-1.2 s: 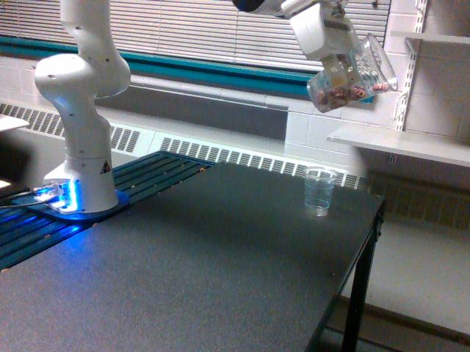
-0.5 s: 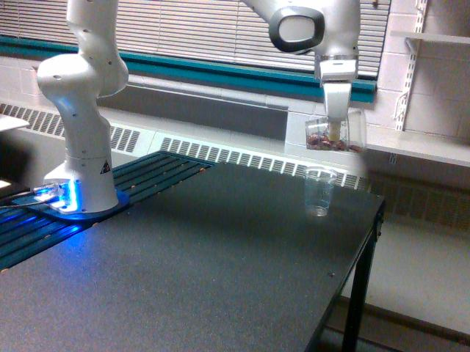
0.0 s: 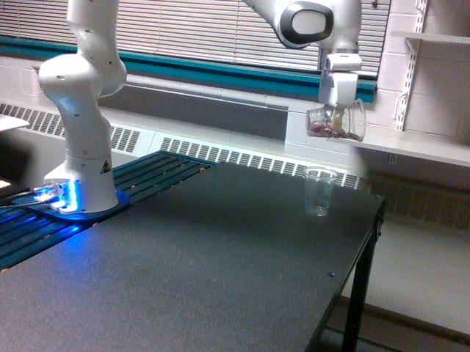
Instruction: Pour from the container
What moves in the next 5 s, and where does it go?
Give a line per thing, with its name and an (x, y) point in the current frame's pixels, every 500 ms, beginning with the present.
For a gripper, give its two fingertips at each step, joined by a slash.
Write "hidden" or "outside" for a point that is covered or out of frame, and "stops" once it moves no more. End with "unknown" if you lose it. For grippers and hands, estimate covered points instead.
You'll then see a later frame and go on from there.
clear plastic pouring cup: (337, 122) (337, 123) (332, 123) (317, 123) (300, 128) (292, 134) (289, 140) (292, 146) (299, 152) (300, 148) (300, 145)
red and white candies: (331, 131) (331, 132) (326, 132) (312, 132) (296, 136) (287, 141) (283, 147) (285, 153) (293, 160) (306, 179) (319, 198)
gripper: (332, 127)/(331, 126) (336, 127)/(336, 127) (331, 126)/(330, 126) (315, 127)/(314, 126) (296, 130)/(296, 130) (290, 135)/(289, 135) (286, 142)/(285, 141) (287, 148)/(286, 147) (295, 153)/(294, 153) (296, 153)/(296, 152) (296, 147)/(296, 146)

